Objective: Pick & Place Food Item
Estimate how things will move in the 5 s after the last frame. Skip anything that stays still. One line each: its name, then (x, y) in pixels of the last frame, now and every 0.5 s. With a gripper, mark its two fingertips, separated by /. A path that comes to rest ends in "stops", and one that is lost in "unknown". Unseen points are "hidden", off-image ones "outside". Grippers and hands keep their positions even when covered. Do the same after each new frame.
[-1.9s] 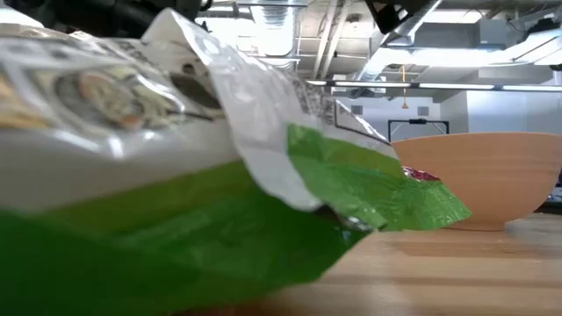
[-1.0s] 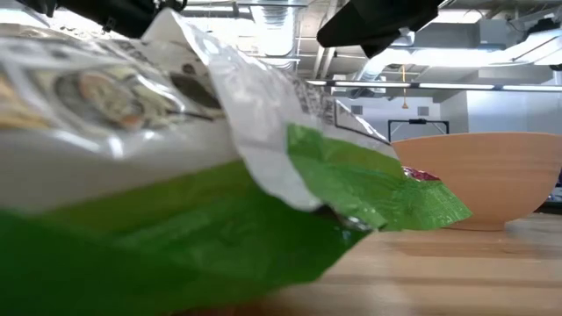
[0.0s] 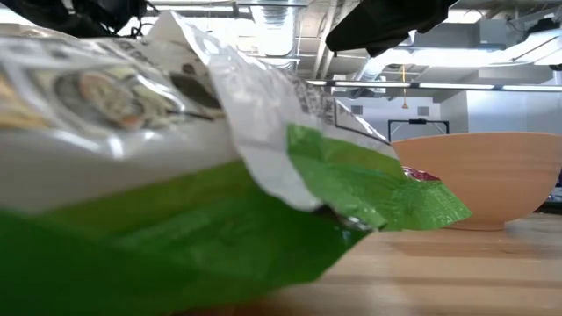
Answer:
robot's left gripper: (167, 105)/(167, 105) (161, 126)/(161, 126) (155, 135)/(155, 136) (152, 139)/(153, 139) (150, 141)/(150, 141) (147, 141)/(150, 142) (143, 141)/(152, 143) (136, 141)/(150, 143) (132, 141)/(149, 142) (128, 144)/(148, 144) (128, 144)/(150, 144)

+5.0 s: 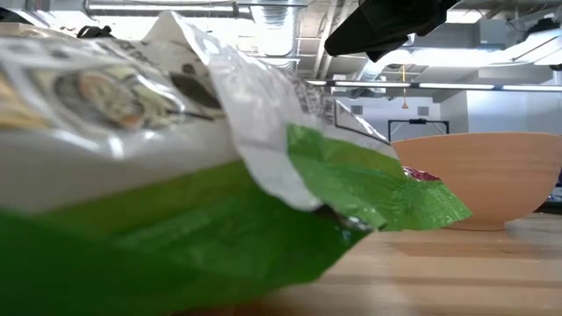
robot's left gripper: (128, 144)/(150, 144) (131, 145)/(152, 144) (133, 143)/(154, 141) (127, 138)/(148, 135) (139, 131)/(157, 123) (158, 118)/(169, 101) (180, 71)/(176, 40) (177, 20)/outside (184, 7)/outside (189, 16)/outside (185, 11)/outside
robot's right gripper: (329, 49)/(329, 49) (329, 49)/(329, 49) (330, 51)/(330, 51) (331, 51)/(331, 51) (331, 51)/(331, 51) (331, 52)/(331, 52) (334, 57)/(334, 57) (343, 47)/(343, 47) outside outside (528, 85)/(528, 85)

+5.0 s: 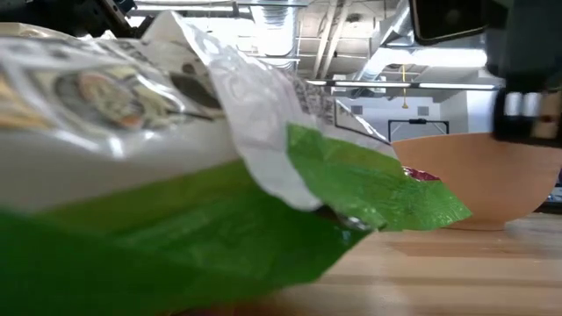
green and pink ramen packet: (180, 171) (180, 171) (180, 171) (183, 178) (186, 185) (183, 179) (188, 181) (194, 187) stops
robot's right gripper: (528, 85)/(528, 85) (520, 57)/(520, 57) (530, 87)/(530, 87) (458, 102)/(458, 102) (449, 146)/(462, 179) (424, 141)/(452, 206) (394, 137)/(423, 197) (407, 125)/(436, 191) (341, 147)/(379, 223) (324, 136)/(359, 205) (292, 142)/(308, 176)

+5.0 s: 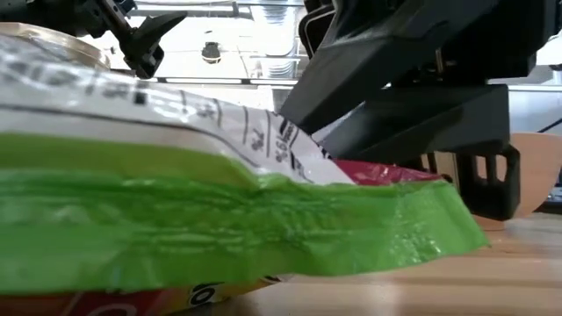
green and pink ramen packet: (195, 188) (196, 189) (196, 189) (196, 189) (196, 189) (213, 222) (269, 236) (343, 223) (381, 216) stops
robot's right gripper: (292, 142)/(308, 176) (284, 151)/(284, 152) outside outside outside (125, 147)/(125, 147) (232, 200)/(232, 200) (338, 195)/(338, 195) (377, 185)/(377, 185) (381, 164)/(381, 164) (431, 105)/(431, 105)

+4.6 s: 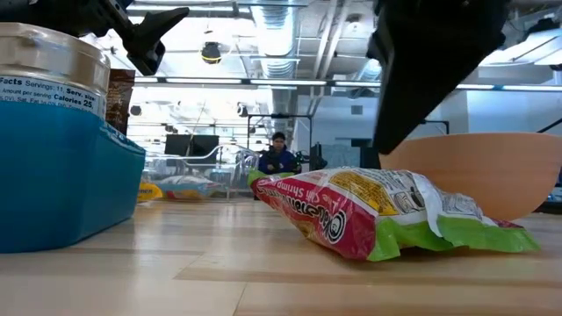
green and pink ramen packet: (385, 213) (385, 213) (385, 213) (385, 213) (387, 214) (393, 214) (398, 212) (383, 170) (355, 100) (331, 94) (313, 97)
robot's left gripper: (187, 8)/outside (187, 8)/outside (188, 10)/outside (188, 10)/outside (188, 10)/outside (188, 10)/outside (188, 10)/outside (188, 10)/outside (189, 8)/outside (188, 25)/outside (188, 25)/outside
robot's right gripper: (379, 151)/(379, 151) (451, 102)/(451, 102) (507, 92)/(488, 97) (431, 86)/(391, 105) (424, 201)/(393, 187) (407, 196)/(396, 190) (402, 192)/(401, 192) (385, 139)/(385, 139) (364, 70)/(364, 70) (338, 64)/(338, 64) (323, 75)/(323, 75)

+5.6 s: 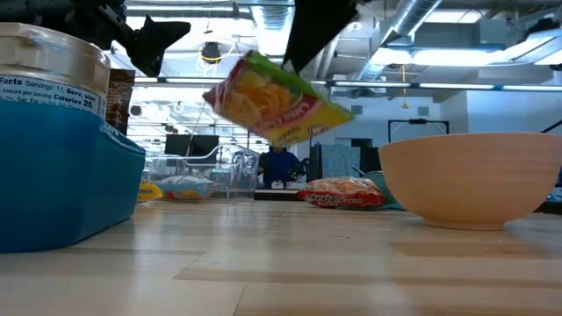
green and pink ramen packet: (275, 99) (278, 134) (286, 160) (301, 145) (275, 112) (249, 79) (238, 80) (229, 82) (230, 86) stops
robot's left gripper: (188, 25)/outside (188, 25)/outside (188, 25)/outside (191, 26)/outside (197, 54)/(194, 4) (189, 82)/(194, 34) (189, 85)/(194, 37) (190, 81)/(194, 45) (188, 81)/(191, 63) (189, 78)/(190, 67) (189, 73)/(190, 70)
robot's right gripper: (288, 75)/(288, 75) (284, 114)/(284, 114) (300, 140)/(300, 140) (315, 118)/(315, 118) (287, 80)/(287, 80) (268, 63)/(268, 63) (257, 67)/(257, 67) (252, 69)/(252, 69) stops

